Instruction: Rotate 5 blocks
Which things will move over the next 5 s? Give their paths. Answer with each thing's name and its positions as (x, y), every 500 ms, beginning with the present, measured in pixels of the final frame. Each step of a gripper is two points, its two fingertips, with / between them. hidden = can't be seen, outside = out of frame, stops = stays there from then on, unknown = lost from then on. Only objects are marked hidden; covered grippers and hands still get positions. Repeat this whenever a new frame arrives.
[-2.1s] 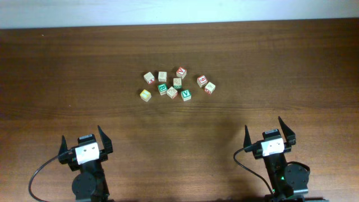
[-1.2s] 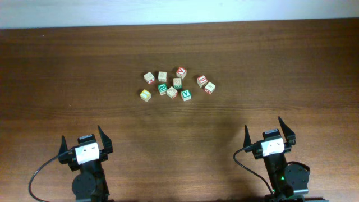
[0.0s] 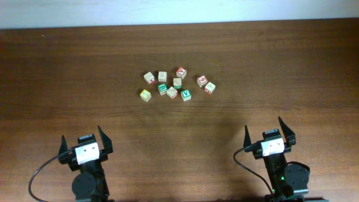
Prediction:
wooden block with red side: (210, 88) (210, 88) (210, 88) (210, 88) (210, 88) (210, 89) (210, 102) (210, 120) (209, 125) stops
robot's left gripper: (65, 135)/(97, 127) (87, 124)/(119, 126) (98, 83)/(130, 92) (104, 59)/(131, 63) stops
robot's right gripper: (247, 125)/(277, 117) (239, 127)/(268, 115) (237, 118)/(265, 100) (221, 73)/(242, 65) (204, 80)/(219, 86) (206, 87)/(215, 90) (210, 91)/(215, 91) (207, 123)/(212, 123) (203, 119)/(213, 118) (197, 71)/(209, 73) (196, 77)/(203, 75)

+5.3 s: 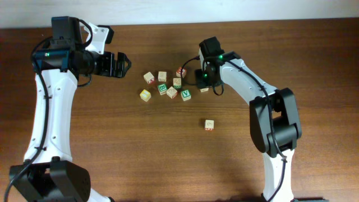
red number 6 block: (204, 87) (196, 108) (199, 127) (197, 125) (197, 125) (197, 125) (197, 125) (197, 125) (199, 125) stops
green letter V block: (186, 95) (186, 95) (186, 95) (186, 95) (186, 95) (186, 96) (185, 107) (185, 124) (189, 125) stops
robot's right gripper: (200, 83)/(206, 83) (193, 103)/(197, 103) (196, 123)/(200, 123) (193, 120)/(203, 120) (177, 87)/(192, 84) (183, 95)/(191, 93) (182, 100)/(187, 99) (185, 124)/(189, 124) (186, 123)/(194, 124) (163, 88)/(176, 89) (168, 86)/(179, 89)

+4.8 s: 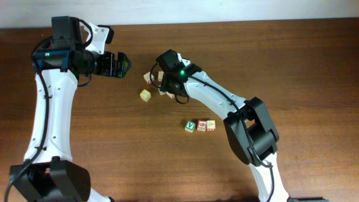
wooden picture block: (172, 93) (176, 97) hidden hidden hidden (183, 126) stops
robot's right gripper: (166, 85)/(179, 88) (173, 91)/(181, 93) (175, 99)/(180, 99) (178, 118)/(182, 118) (179, 128)/(183, 128) (176, 127)/(189, 127) (166, 83)/(179, 83) (162, 76)/(175, 74) (158, 81)/(169, 77) (156, 86)/(165, 82) (162, 88)/(167, 86)

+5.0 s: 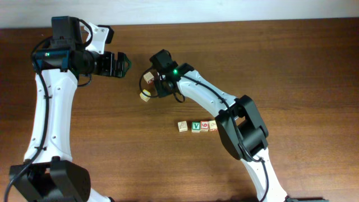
wooden picture block: (183, 126) (183, 126) (183, 126) (186, 126) (187, 126) (188, 126) (189, 126) stops
green letter B block: hidden (171, 120) (173, 128) (177, 128) (178, 128) (178, 126) (178, 127) (179, 130) (178, 130) (177, 132) (177, 135)
robot's right gripper: (162, 88)/(167, 86) (167, 117)/(172, 116) (170, 125)/(174, 124) (174, 125)/(179, 125) (176, 124)/(181, 124) (176, 124)/(181, 124) (175, 120)/(180, 120) (177, 129)/(181, 129) (174, 127)/(180, 127) (168, 123)/(182, 122) (170, 131)/(182, 130)

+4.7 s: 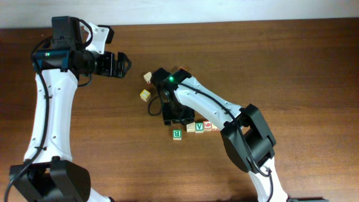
green letter B block: (177, 135) (177, 135) hidden hidden hidden hidden hidden hidden (182, 126) stops
robot's right gripper: (171, 125)/(184, 123) (172, 133)/(182, 132) (176, 125)/(180, 124) (176, 110)/(181, 109) (173, 95)/(179, 94) (170, 97)/(176, 96) (169, 86)/(175, 85) (173, 117)/(179, 116) (177, 124)/(185, 123) (185, 106)/(195, 105) (225, 118)/(232, 119)

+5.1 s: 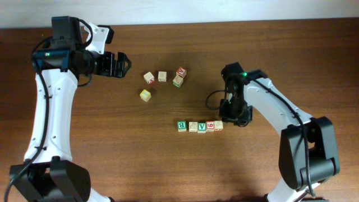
wooden block with red side: (218, 126) (215, 125) (208, 126) (206, 126) (206, 126) hidden (206, 126) stops
red number 6 block: (210, 126) (207, 126) (200, 127) (198, 127) (198, 127) hidden hidden hidden (198, 127) stops
green letter V block: (201, 127) (199, 127) (191, 128) (190, 128) (190, 128) hidden hidden hidden (190, 124) stops
wooden picture block: (193, 127) (190, 127) (183, 127) stops
green letter B block: (182, 126) (182, 126) (174, 126) stops
robot's right gripper: (225, 122)/(233, 123) (221, 124)/(228, 125) (212, 125)/(221, 125) (195, 120)/(203, 121) (190, 132)/(190, 132) (191, 136)/(191, 136) (190, 134)/(190, 134) (189, 132)/(189, 133) (185, 114)/(185, 114) (187, 114)/(187, 114) (186, 118)/(186, 118)

